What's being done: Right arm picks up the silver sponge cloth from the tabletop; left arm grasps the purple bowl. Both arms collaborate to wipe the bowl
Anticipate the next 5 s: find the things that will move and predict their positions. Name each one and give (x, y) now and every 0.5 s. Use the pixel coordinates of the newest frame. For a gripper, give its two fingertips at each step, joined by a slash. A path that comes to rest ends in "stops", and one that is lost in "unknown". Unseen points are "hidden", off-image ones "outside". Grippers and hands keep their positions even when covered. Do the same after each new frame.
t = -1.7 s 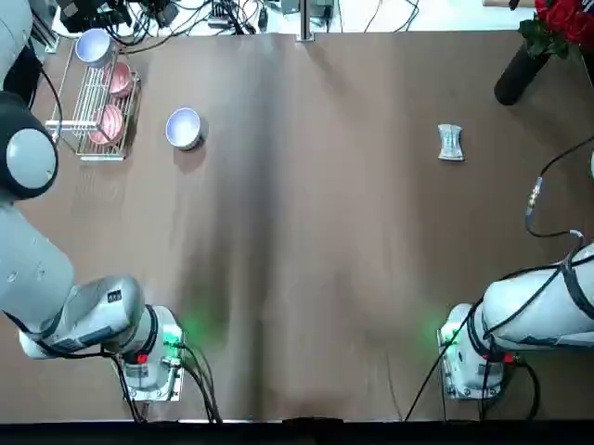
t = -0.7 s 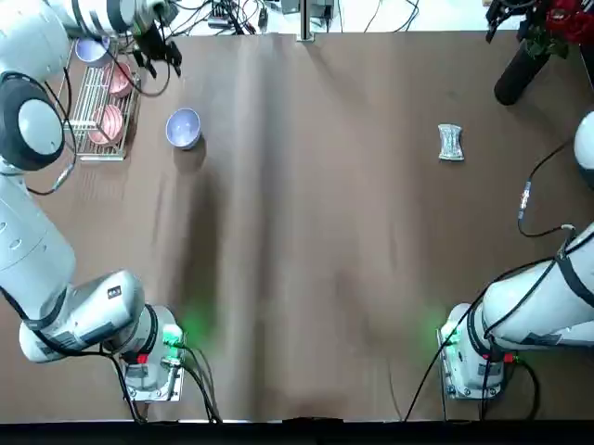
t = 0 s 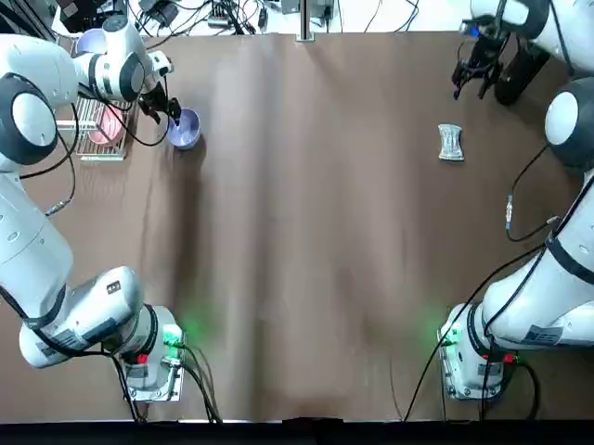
purple bowl: (184, 129) (185, 129) (191, 121) (209, 107) (261, 104) (313, 131) (331, 144) stops
silver sponge cloth: (451, 143) (451, 143) (451, 143) (451, 143) (450, 143) (450, 139) (440, 124) (412, 113) (386, 122) (359, 131) (340, 141)
left gripper: (159, 123)/(178, 124) (167, 126)/(176, 125) (176, 121)/(180, 119) (193, 108)/(197, 106) (243, 106)/(247, 104) (295, 134)/(299, 132) (314, 148)/(319, 146) stops
right gripper: (456, 98)/(481, 98) (451, 119)/(468, 120) (448, 133)/(461, 134) (447, 139)/(459, 139) (448, 140)/(458, 141) (450, 137)/(454, 138) (441, 122)/(444, 123) (413, 110)/(417, 112) (387, 119)/(391, 121) (361, 128)/(365, 130) (340, 138)/(344, 139)

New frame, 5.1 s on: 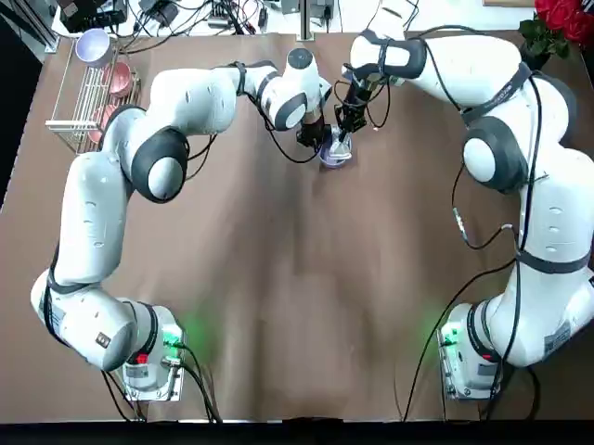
purple bowl: (333, 146) (333, 146) (333, 146) (333, 146) (333, 146) (333, 145) (329, 134) (311, 116) (262, 91) (218, 86) (194, 100)
silver sponge cloth: (340, 143) (337, 148) (335, 150) (334, 151) (334, 151) (337, 145) (359, 123) (393, 101) (424, 110) (447, 121) (451, 129)
left gripper: (316, 150)/(321, 148) (316, 150)/(321, 148) (316, 150)/(321, 148) (316, 150)/(321, 148) (316, 150)/(321, 148) (316, 150)/(321, 148) (312, 139)/(317, 138) (294, 121)/(298, 119) (244, 93)/(248, 91) (200, 85)/(204, 83) (176, 97)/(180, 95)
right gripper: (340, 140)/(343, 141) (337, 148)/(341, 149) (333, 152)/(337, 153) (330, 153)/(334, 154) (331, 153)/(335, 154) (338, 148)/(342, 149) (360, 122)/(363, 123) (394, 97)/(397, 99) (425, 107)/(429, 108) (448, 118)/(451, 119) (452, 125)/(455, 126)

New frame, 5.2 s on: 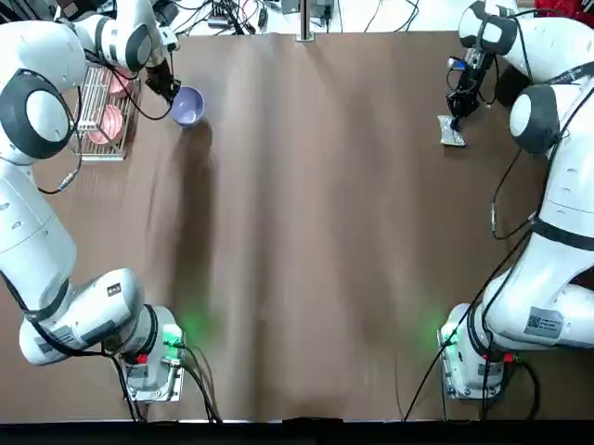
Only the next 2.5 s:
purple bowl: (187, 107) (183, 114) stops
left gripper: (170, 104)/(174, 102) (165, 112)/(170, 111) (161, 109)/(174, 110) (154, 83)/(179, 87) outside outside
right gripper: (451, 127)/(455, 128) (448, 125)/(455, 126) (448, 105)/(468, 108) (463, 65)/(488, 68) (483, 35)/(513, 35) (499, 10)/(533, 7)

